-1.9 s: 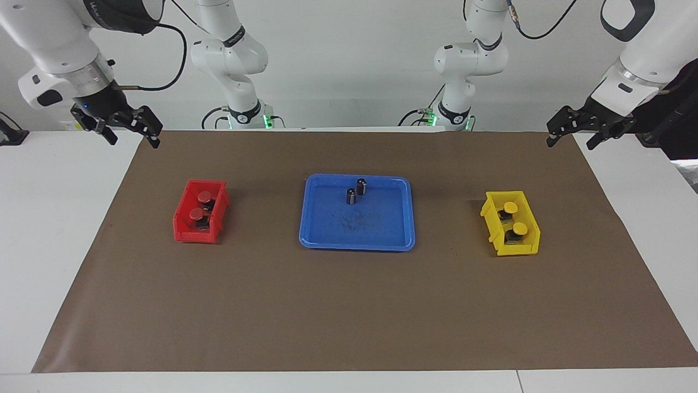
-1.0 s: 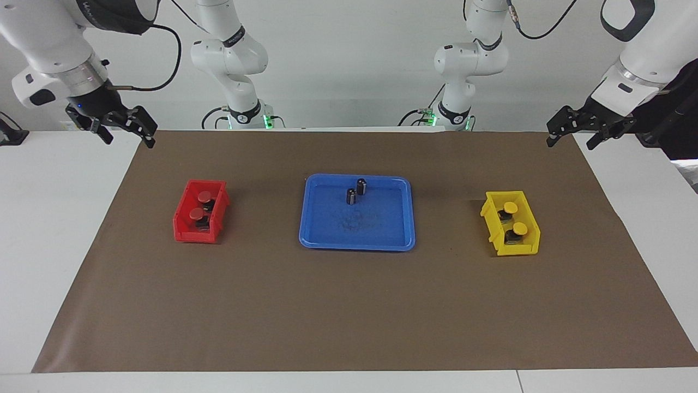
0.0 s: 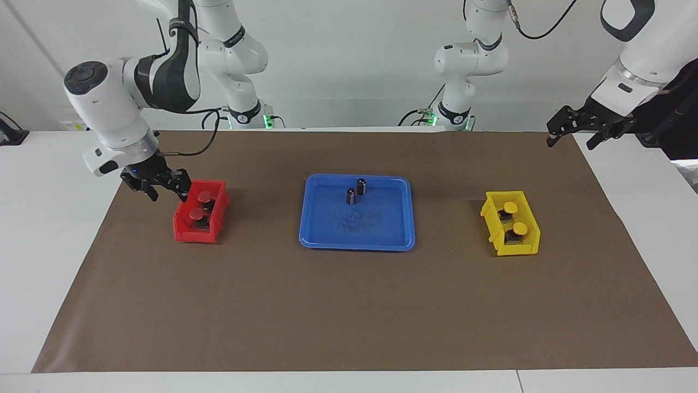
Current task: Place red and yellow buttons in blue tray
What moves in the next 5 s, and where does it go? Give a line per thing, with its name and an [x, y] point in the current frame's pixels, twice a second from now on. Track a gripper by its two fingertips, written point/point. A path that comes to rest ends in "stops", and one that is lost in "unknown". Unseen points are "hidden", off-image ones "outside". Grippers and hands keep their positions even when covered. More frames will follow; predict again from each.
red button: [200, 218] [200, 218] [200, 218] [200, 218] [199, 218] [198, 217] [205, 216] [256, 213] [310, 214] [348, 221] [352, 220]
robot's left gripper: [552, 144]/[589, 146] [552, 146]/[590, 148] [552, 148]/[590, 151] [552, 148]/[590, 154] [557, 148]/[595, 152] [557, 148]/[595, 153] [557, 148]/[595, 153] [550, 166]/[587, 169] [521, 201]/[548, 201] [513, 221]/[536, 220] [509, 228]/[529, 227]
robot's right gripper: [156, 198]/[184, 200] [171, 216]/[194, 217] [178, 218]/[199, 218] [187, 219]/[207, 219] [185, 217]/[205, 217] [188, 217]/[204, 217] [182, 211]/[196, 210] [198, 200]/[215, 200] [318, 208]/[333, 210] [341, 221]/[354, 223] [348, 218]/[361, 220]

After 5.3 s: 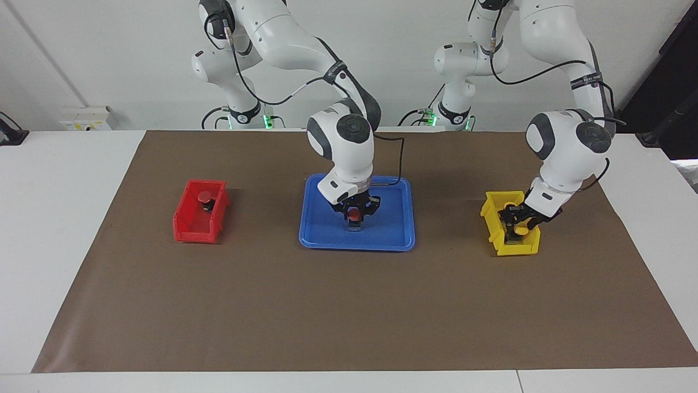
red button: [206, 202] [206, 202] [206, 202] [206, 202] [206, 202] [206, 202] [206, 202] [206, 202] [203, 200] [204, 190] [276, 204]
yellow button: [517, 233] [517, 233] [517, 231] [512, 210] [434, 213] [389, 219] [380, 220] stops
robot's left gripper: [509, 230]/[529, 229] [511, 231]/[530, 230] [515, 231]/[528, 230] [517, 203]/[532, 203] [417, 209]/[431, 209] [377, 222]/[390, 220] [371, 222]/[388, 220] [390, 203]/[413, 198] [492, 179]/[527, 177] [524, 199]/[556, 198] [513, 209]/[535, 208]
robot's right gripper: [347, 218]/[361, 220] [306, 207]/[330, 209] [198, 187]/[222, 186] [187, 190]/[209, 189] [192, 199]/[212, 198] [190, 199]/[210, 199] [191, 201]/[211, 200] [194, 201]/[213, 200] [196, 201]/[209, 201] [181, 185]/[196, 184] [282, 202]/[298, 203]

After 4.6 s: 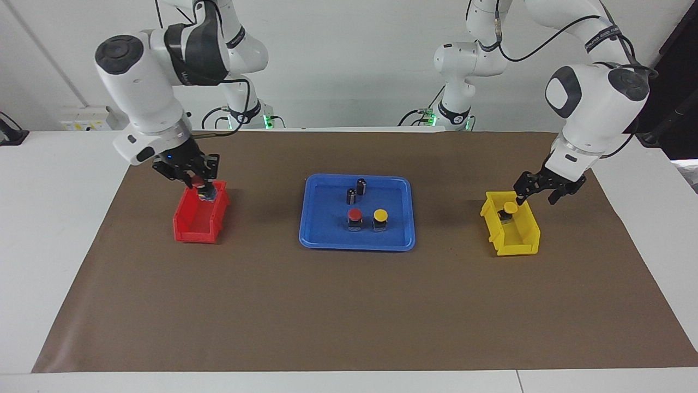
red button: [204, 189] [286, 207] [318, 214] stops
yellow button: [508, 212] [508, 212] [508, 212] [508, 212] [503, 205] [464, 201] [405, 209] [401, 215] stops
robot's left gripper: [521, 202]/[553, 201] [510, 209]/[532, 208] [503, 208]/[524, 207] [499, 211]/[519, 210] [511, 208]/[524, 207] [442, 196]/[456, 196] [396, 209]/[409, 208] [395, 216]/[407, 215] [394, 217]/[410, 215] [420, 196]/[451, 191] [506, 162]/[542, 163]
robot's right gripper: [187, 186]/[203, 185] [291, 205]/[307, 206] [311, 216]/[324, 217] [313, 215]/[326, 216] [304, 214]/[332, 216] [199, 172]/[236, 177] [133, 137]/[171, 142] [110, 135]/[147, 141] stops

